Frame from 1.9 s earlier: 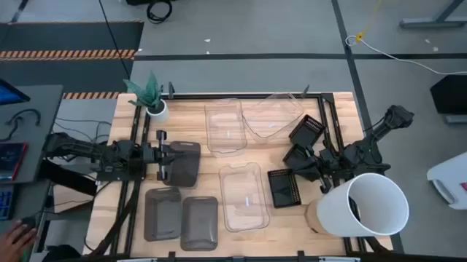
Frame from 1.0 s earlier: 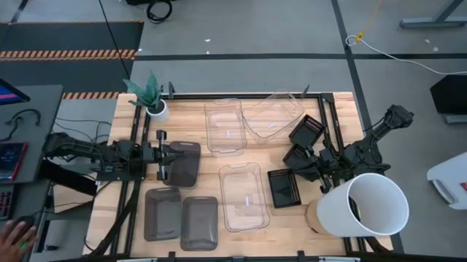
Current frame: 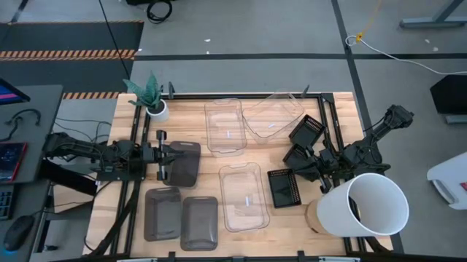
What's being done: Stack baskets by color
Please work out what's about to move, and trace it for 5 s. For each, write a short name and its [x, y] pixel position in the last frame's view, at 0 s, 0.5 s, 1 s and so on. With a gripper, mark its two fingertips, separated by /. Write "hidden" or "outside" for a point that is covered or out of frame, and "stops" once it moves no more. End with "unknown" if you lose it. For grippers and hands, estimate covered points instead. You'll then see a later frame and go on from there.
robot's right gripper: [294, 173]/[294, 171] [294, 173]/[294, 171] [294, 173]/[294, 171] [295, 163]/[295, 162] [295, 140]/[295, 140] [293, 141]/[293, 140] [283, 158]/[284, 156] [277, 163]/[279, 158] [272, 172]/[273, 165] [275, 177]/[276, 167] [275, 178]/[275, 169]

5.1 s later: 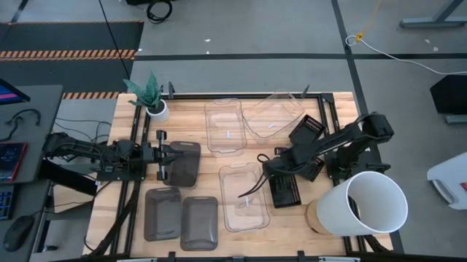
black mesh basket: [284, 188] [283, 190] [282, 191] [289, 185] [308, 173] [310, 163] [306, 161] [297, 171] [286, 179] [282, 181] [282, 183]
black mesh basket: [304, 162] [304, 162] [304, 162] [304, 162] [304, 162] [304, 162] [305, 162] [297, 172] [286, 180] [282, 182] [282, 183]
robot's right gripper: [276, 178]/[276, 170] [277, 177]/[277, 174] [277, 175]/[277, 175] [278, 170]/[278, 170] [295, 160]/[295, 160] [298, 154]/[298, 154] [293, 154]/[293, 154] [288, 162]/[288, 162] [279, 165]/[279, 165] [280, 168]/[280, 166] [281, 171]/[283, 165]

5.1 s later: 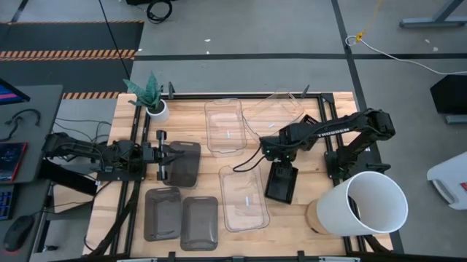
black mesh basket: [307, 132] [307, 132] [307, 132] [307, 132] [307, 132] [307, 132] [308, 132] [302, 139] [292, 159] [283, 180] [284, 179]
robot's right gripper: [282, 170]/[283, 163] [297, 155]/[299, 148] [298, 144]/[302, 138] [294, 145]/[299, 137] [295, 146]/[298, 141] [296, 145]/[296, 144] [301, 145]/[301, 145] [293, 152]/[293, 152] [284, 175]/[284, 175] [278, 199]/[278, 199] [278, 198]/[278, 198]

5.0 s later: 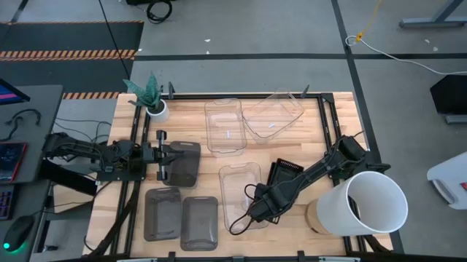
robot's right gripper: [278, 198]/[278, 198] [276, 200]/[276, 200] [276, 200]/[276, 198] [276, 200]/[277, 197] [280, 198]/[281, 196] [280, 201]/[281, 197] [283, 199]/[285, 192] [274, 202]/[275, 195] [264, 186]/[264, 179] [256, 167]/[255, 161] [245, 158]/[245, 151]

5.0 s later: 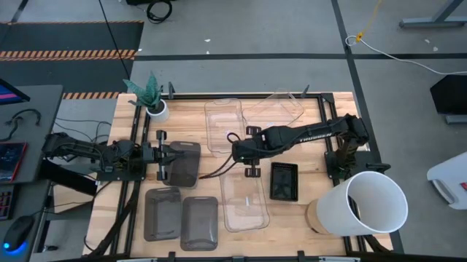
robot's right gripper: [245, 158]/[245, 151] [243, 156]/[243, 149] [242, 159]/[243, 151] [245, 158]/[245, 150] [238, 165]/[238, 156] [234, 170]/[235, 161] [236, 188]/[235, 179] [253, 203]/[253, 194] [253, 217]/[253, 208] [252, 226]/[251, 216] [248, 236]/[246, 226]

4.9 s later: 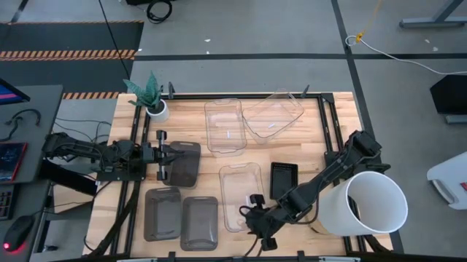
clear plastic basket: [244, 197] [244, 197] [241, 187] [239, 180] [241, 178] [243, 177] [238, 168] [228, 141] [223, 120] [224, 121] [225, 126]
robot's right gripper: [249, 236]/[247, 226] [246, 237]/[244, 228] [248, 221]/[248, 212] [245, 214]/[245, 206] [247, 211]/[247, 207] [247, 212]/[247, 212] [249, 209]/[249, 208] [243, 176]/[243, 176] [230, 140]/[230, 139] [231, 147]/[231, 147] [232, 151]/[232, 150]

